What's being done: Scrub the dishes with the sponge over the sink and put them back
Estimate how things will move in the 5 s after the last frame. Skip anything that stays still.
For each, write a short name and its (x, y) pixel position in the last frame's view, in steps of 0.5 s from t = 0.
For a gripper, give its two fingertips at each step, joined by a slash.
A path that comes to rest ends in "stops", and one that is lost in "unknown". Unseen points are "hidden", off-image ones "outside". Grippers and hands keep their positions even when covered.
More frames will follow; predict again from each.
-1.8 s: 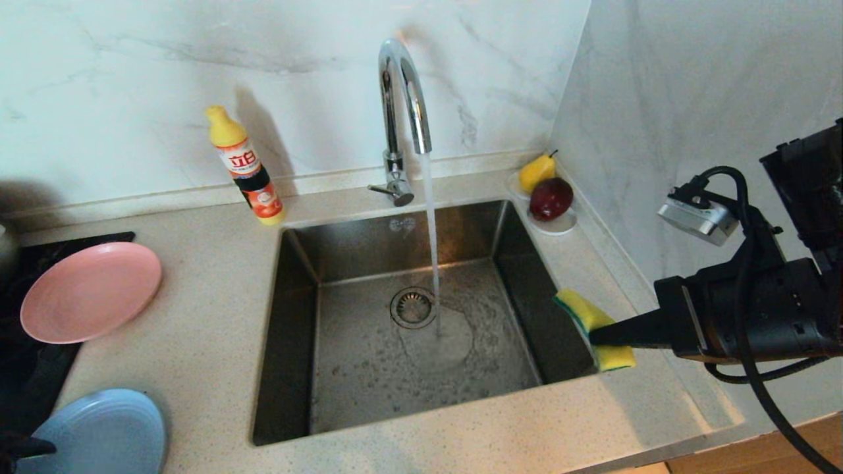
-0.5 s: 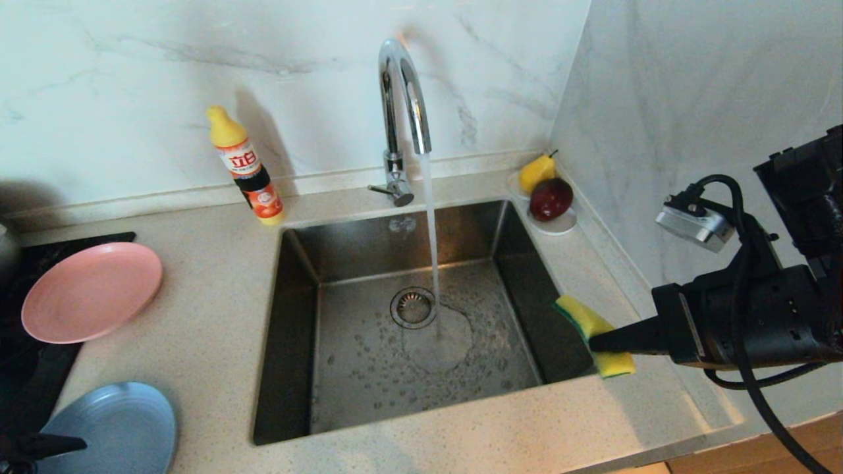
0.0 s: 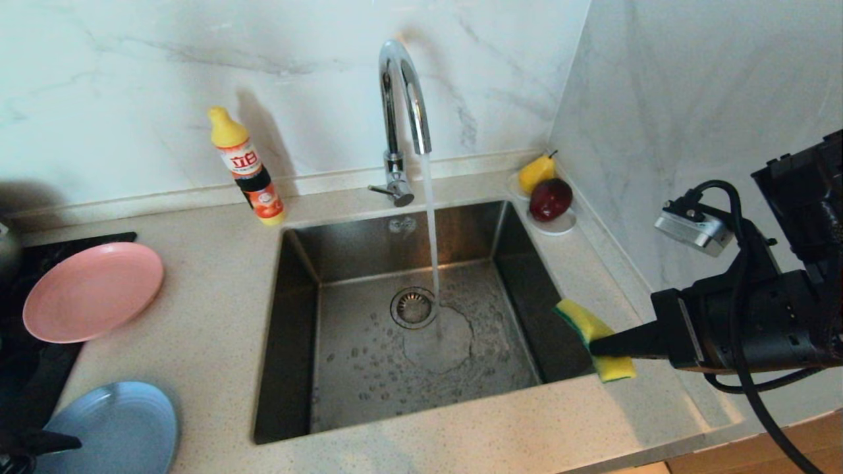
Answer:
blue plate: (103, 448) (110, 445) (116, 443) (118, 424) (120, 402) (117, 380) (115, 363) (156, 343) (250, 299) (351, 280) (408, 282)
robot's left gripper: outside/(75, 445) outside/(102, 434) outside/(110, 434) outside/(91, 448) (57, 458)/(62, 452) (40, 430)/(41, 429) (30, 400)/(31, 399) (64, 387)/(65, 386) (180, 319)/(181, 319) (289, 290)/(290, 290) (344, 290)/(345, 290)

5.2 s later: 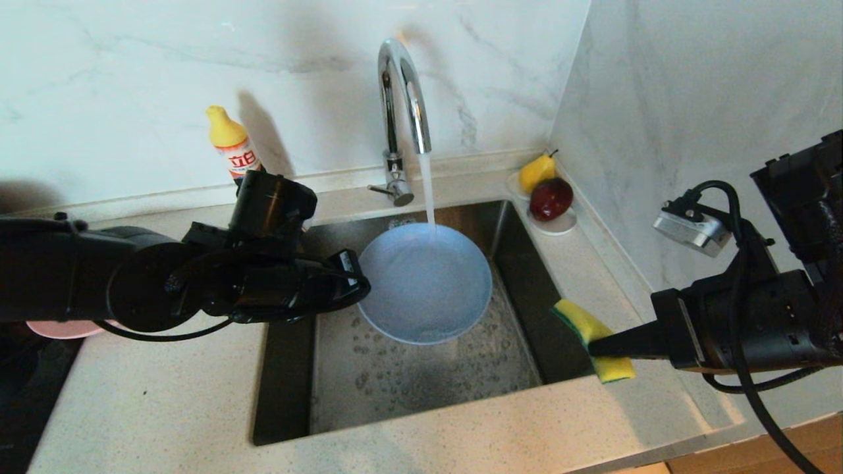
blue plate: (424, 283) (449, 291) (438, 293) (394, 264) (344, 213) (314, 168) (313, 180) (318, 250) (319, 352) (317, 377) (330, 376)
yellow and green sponge: (594, 341) (594, 339) (591, 344) (591, 344) (591, 343) (590, 339) (590, 339) (592, 341) (593, 341) (591, 340) (574, 321)
robot's left gripper: (357, 289)/(358, 289) (385, 295)/(386, 295) (375, 295)/(376, 295) (327, 260)/(328, 260) (268, 202)/(269, 202) (228, 154)/(229, 154) (221, 144)/(222, 144) (241, 221)/(242, 221) (242, 313)/(243, 313) (239, 335)/(240, 335) (259, 326)/(260, 326)
robot's right gripper: (590, 354)/(591, 354) (590, 352)/(591, 352) (588, 357)/(589, 357) (588, 356)/(589, 356) (587, 355)/(588, 355) (585, 351)/(586, 351) (585, 350)/(586, 350) (588, 355)/(589, 355) (589, 355)/(590, 355) (589, 358)/(590, 358) (571, 332)/(572, 332)

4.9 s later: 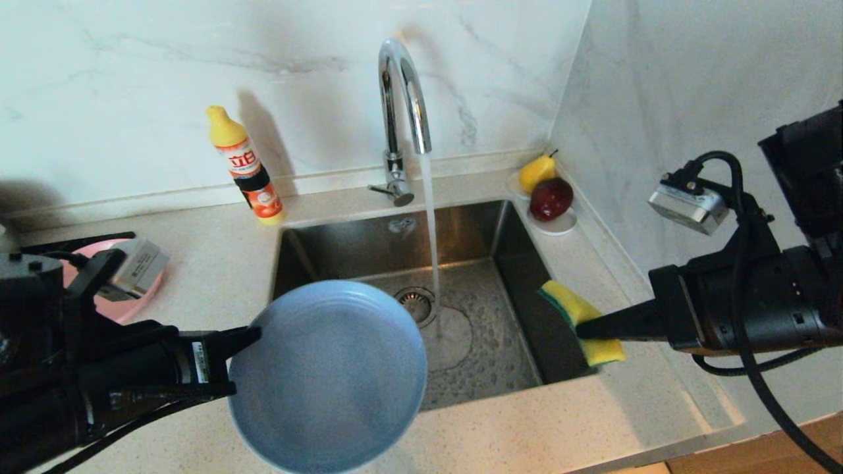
blue plate: (327, 377) (355, 372) (373, 354) (383, 346) (394, 338) (397, 333) (398, 333) (398, 334) (399, 332) (399, 328) (400, 320)
yellow and green sponge: (582, 323) (522, 311) (478, 332) (445, 347) (412, 363) (398, 377) (385, 389) (402, 360) (434, 322) (463, 319) (462, 361)
robot's left gripper: (254, 332)/(254, 332) (280, 314)/(281, 314) (297, 293)/(298, 293) (313, 285)/(314, 286) (319, 279)/(320, 280) (322, 275)/(323, 275) (323, 274)/(324, 275) (322, 276)/(323, 276) (320, 275)/(321, 275) (319, 272)/(320, 272) (318, 264)/(319, 264)
robot's right gripper: (577, 336)/(578, 337) (513, 327)/(515, 327) (463, 353)/(464, 353) (423, 370)/(425, 369) (402, 383)/(404, 382) (384, 402)/(386, 401) (373, 420)/(375, 419) (390, 377)/(392, 376) (426, 327)/(427, 327) (456, 335)/(458, 335) (453, 381)/(454, 381)

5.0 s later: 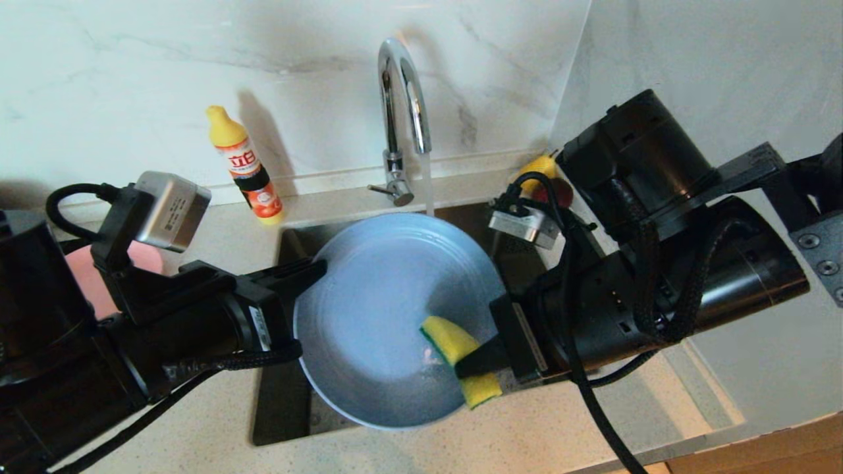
blue plate: (400, 320) (402, 320) (401, 327) (400, 335) (399, 337) (399, 335) (398, 326) (399, 321) (400, 321) (398, 332) (398, 331)
yellow and green sponge: (462, 361) (420, 377) (398, 351) (377, 322) (407, 292) (435, 292) (462, 335) (447, 376) (408, 393) (381, 358) (403, 315)
robot's right gripper: (453, 381)/(454, 381) (409, 401)/(411, 400) (374, 386)/(376, 385) (362, 343)/(364, 342) (403, 304)/(404, 304) (433, 304)/(434, 304) (461, 351)/(462, 351) (443, 399)/(445, 399) (396, 426)/(397, 426) (369, 379)/(371, 379) (400, 322)/(401, 322)

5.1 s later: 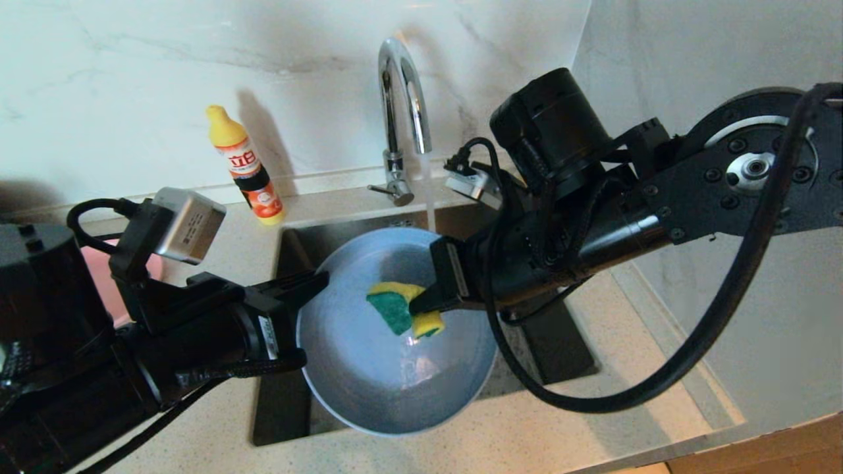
blue plate: (398, 330) (398, 330) (401, 330) (404, 329) (420, 300) (434, 267) (439, 266) (392, 275) (325, 247) (284, 220) (274, 212)
yellow and green sponge: (406, 309) (438, 281) (495, 273) (552, 265) (589, 283) (600, 304) (598, 309) (594, 314) (589, 318) (585, 322) (584, 326)
robot's left gripper: (321, 276)/(321, 277) (320, 275)/(321, 276) (317, 267)/(318, 268) (324, 291)/(325, 291) (346, 280)/(346, 280) (367, 257)/(368, 257) (375, 254)/(376, 254) (334, 257)/(335, 257) (262, 226)/(263, 226) (216, 198)/(217, 198) (205, 186)/(206, 187)
robot's right gripper: (404, 316)/(406, 316) (431, 287)/(433, 287) (473, 320)/(475, 320) (549, 282)/(550, 282) (583, 297)/(584, 297) (597, 318)/(598, 319) (594, 323)/(596, 323) (590, 328)/(591, 329) (586, 332)/(587, 333) (581, 335)/(582, 336) (580, 339)/(581, 339)

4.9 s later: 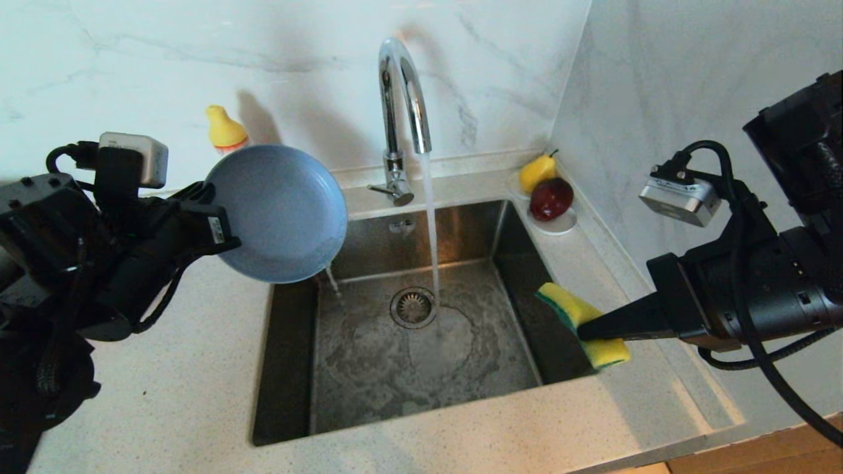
blue plate: (274, 213) (268, 215) (240, 251) (182, 277) (141, 303) (137, 331) (129, 349) (128, 349) (129, 362) stops
yellow and green sponge: (584, 325) (584, 329) (582, 331) (567, 322) (562, 327) (565, 327) (568, 330) stops
robot's left gripper: (206, 189)/(207, 189) (203, 183)/(204, 183) (169, 234)/(169, 234) (101, 274)/(102, 274) (55, 310)/(56, 310) (53, 343)/(54, 343) (45, 366)/(46, 366) (53, 370)/(54, 370) (39, 380)/(63, 362) (14, 351)/(62, 316) (65, 230)/(66, 230)
robot's right gripper: (580, 339)/(581, 339) (580, 345)/(581, 345) (579, 348)/(580, 348) (563, 334)/(564, 335) (558, 340)/(559, 340) (561, 339)/(562, 339) (564, 342)/(565, 342) stops

